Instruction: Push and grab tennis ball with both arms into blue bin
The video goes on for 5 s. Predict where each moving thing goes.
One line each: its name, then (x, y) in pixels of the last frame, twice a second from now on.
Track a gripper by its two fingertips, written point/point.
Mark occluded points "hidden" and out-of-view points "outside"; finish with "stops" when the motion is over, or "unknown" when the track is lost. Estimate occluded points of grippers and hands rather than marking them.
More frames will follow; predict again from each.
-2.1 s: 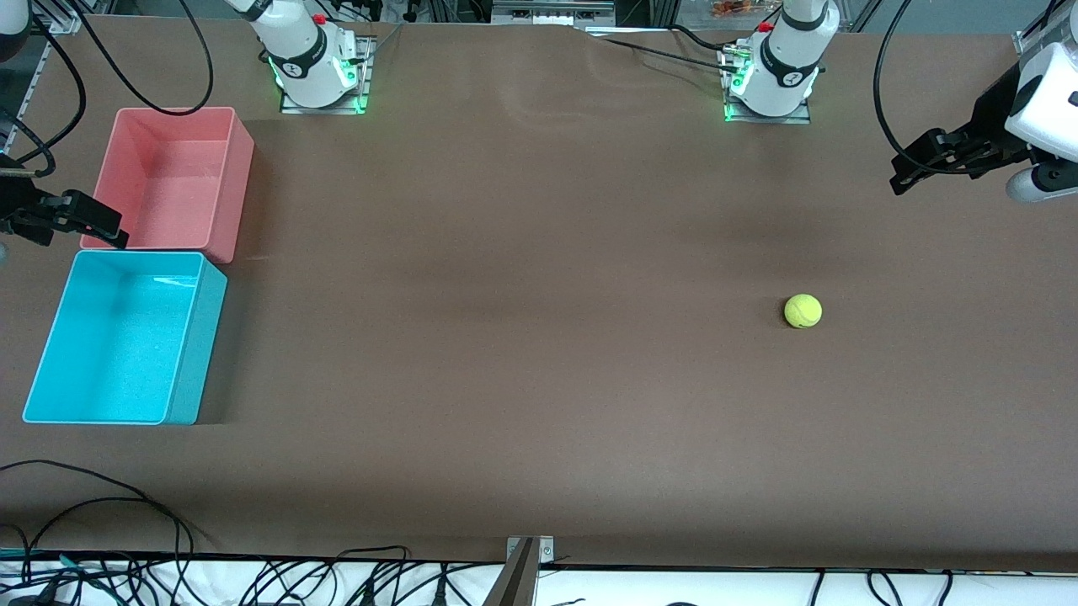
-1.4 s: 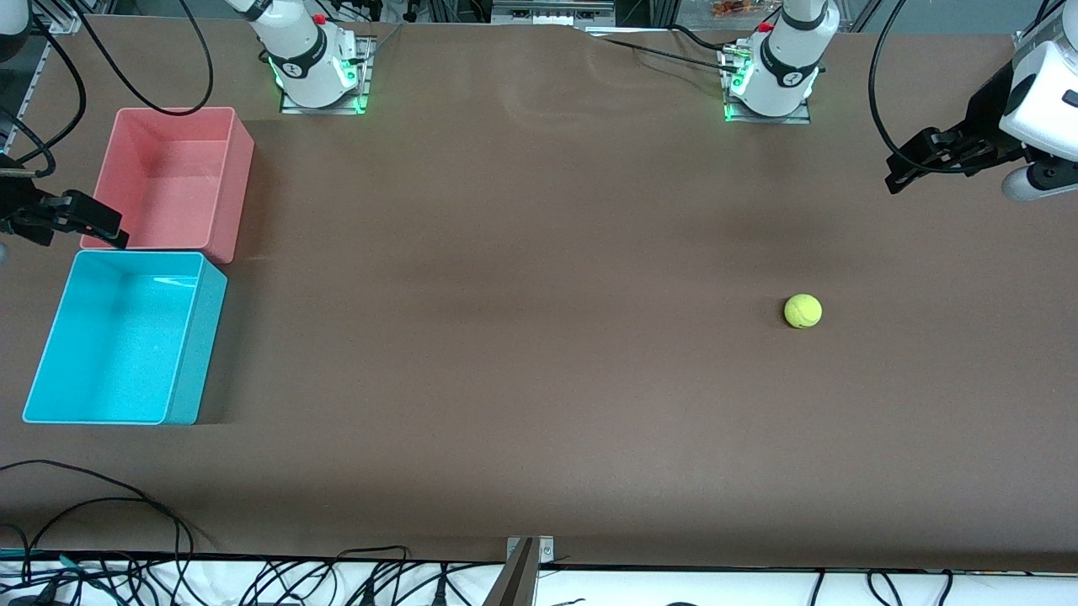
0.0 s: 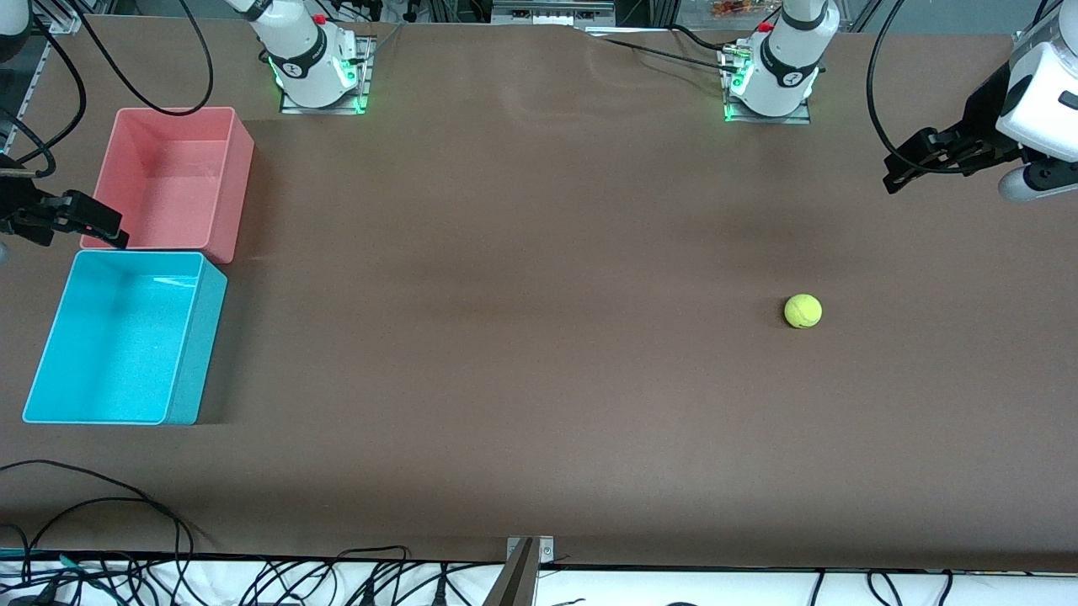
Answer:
robot's left gripper: (891, 184)/(959, 169) (889, 184)/(956, 169) (889, 184)/(956, 169) (890, 184)/(957, 169) (887, 184)/(955, 168) (888, 184)/(955, 168) (891, 185)/(958, 169) (891, 184)/(958, 169) (887, 188)/(953, 173) (878, 202)/(939, 184) (866, 203)/(927, 187)

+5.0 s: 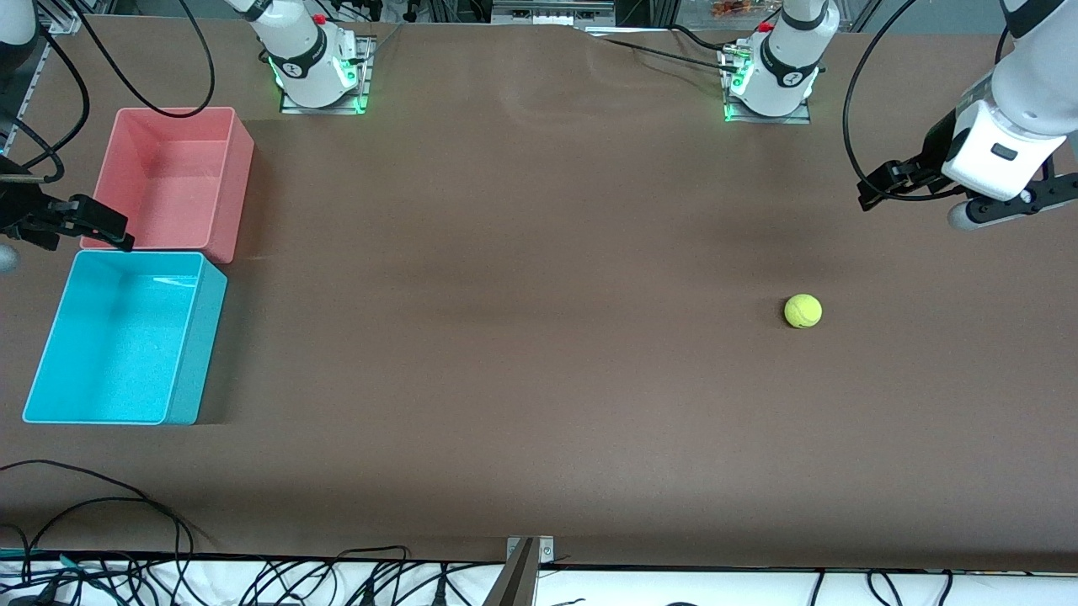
robot's left gripper: (866, 203)/(926, 187) (852, 223)/(908, 208) (835, 248)/(887, 234) (822, 245)/(872, 243) (823, 240)/(862, 246) (856, 250)/(858, 251) (864, 276)/(864, 277) (858, 292)/(858, 292) (855, 308)/(855, 308) (845, 313)/(845, 313) (839, 317)/(840, 318)
robot's right gripper: (59, 244)/(128, 245) (60, 244)/(129, 245) (63, 247)/(132, 248) (60, 252)/(129, 254) (63, 256)/(131, 259) (75, 256)/(143, 258) (82, 255)/(150, 258) (85, 256)/(152, 258) (91, 258)/(159, 259) (91, 259)/(158, 261) (101, 260)/(170, 260)

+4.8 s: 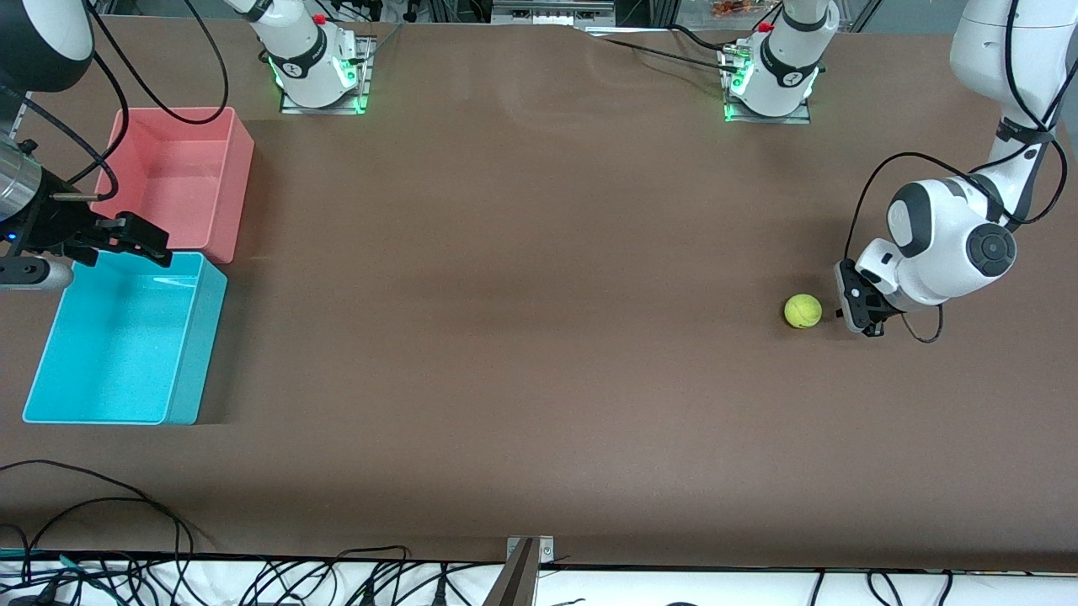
yellow tennis ball: (803, 311) (801, 311) (758, 304) (685, 288) (620, 278) (568, 273) (530, 274) (512, 279) (500, 285) stops
robot's left gripper: (840, 316)/(840, 316) (832, 320)/(833, 320) (784, 320)/(784, 320) (746, 319)/(746, 319) (754, 322)/(755, 323) (754, 323)/(755, 323) (755, 323)/(755, 323) (756, 322)/(757, 324) (767, 315)/(779, 335) (779, 297)/(805, 335) (832, 257)/(869, 298)
robot's right gripper: (97, 260)/(165, 261) (98, 261)/(166, 261) (97, 261)/(165, 262) (103, 262)/(171, 262) (102, 262)/(171, 262) (126, 264)/(194, 262) (127, 266)/(194, 263) (130, 269)/(197, 267) (182, 270)/(248, 262) (314, 284)/(370, 265) (414, 289)/(460, 264)

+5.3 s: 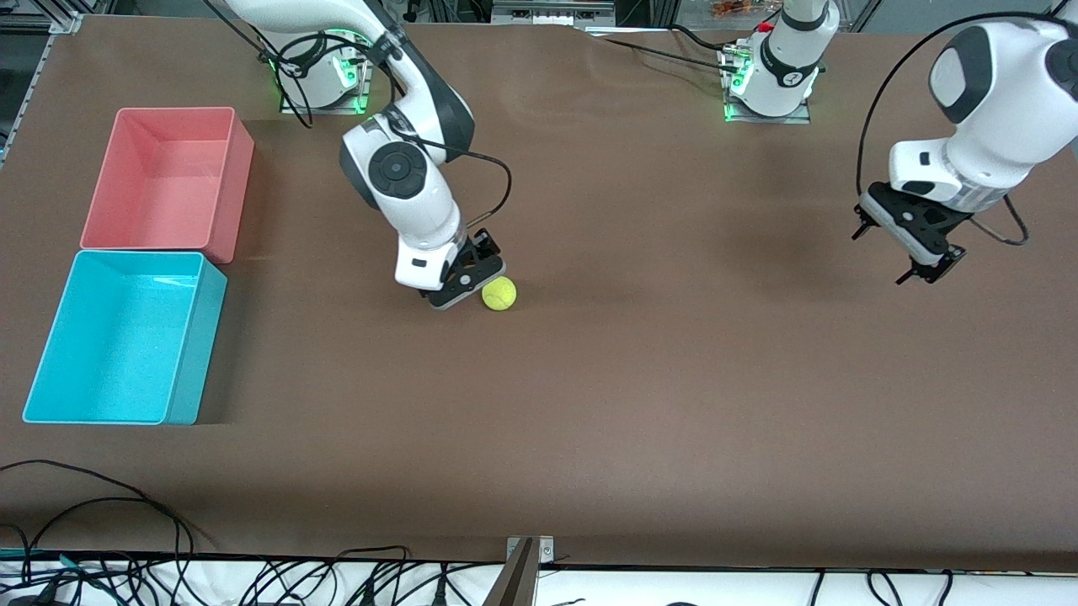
yellow tennis ball: (499, 293) (499, 293) (499, 293) (499, 294) (490, 298) (430, 299) (316, 292) (183, 279) (122, 276) (137, 286) (150, 287)
robot's left gripper: (859, 240)/(900, 280) (917, 187)/(973, 222) (925, 147)/(991, 171) (958, 106)/(1036, 118) (913, 105)/(990, 101) (910, 127)/(979, 110) (899, 160)/(965, 142) (903, 161)/(968, 142) (940, 168)/(1005, 161) (954, 172)/(1019, 169) (948, 174)/(1017, 170)
robot's right gripper: (442, 292)/(484, 267) (485, 287)/(521, 260) (479, 296)/(513, 269) (482, 300)/(513, 275) (479, 307)/(504, 289) (422, 300)/(453, 283) (287, 297)/(322, 278) (152, 280)/(186, 259) (86, 282)/(121, 261) (122, 297)/(152, 276) (131, 296)/(159, 276)

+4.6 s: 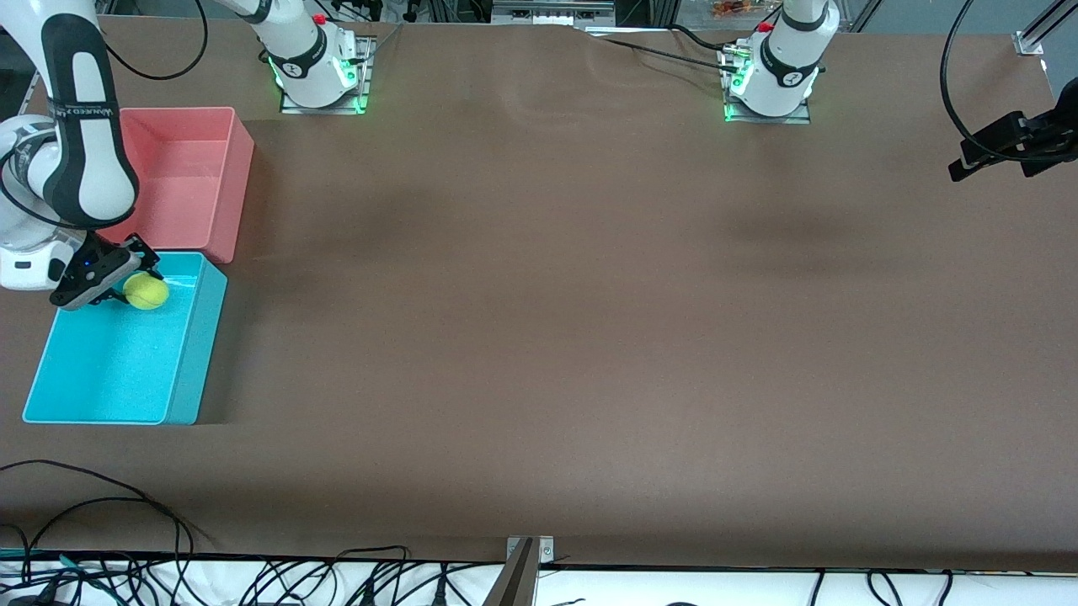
yellow tennis ball: (147, 290) (151, 287) (162, 294) (168, 304) stops
robot's right gripper: (128, 298)/(157, 277) (134, 295)/(162, 274) (148, 299)/(174, 279) (142, 310)/(172, 285) (138, 318)/(173, 288) (135, 324)/(167, 288) (135, 324)/(170, 282) (158, 309)/(197, 267) (173, 279)/(227, 242) (144, 262)/(204, 235) (99, 249)/(162, 239)

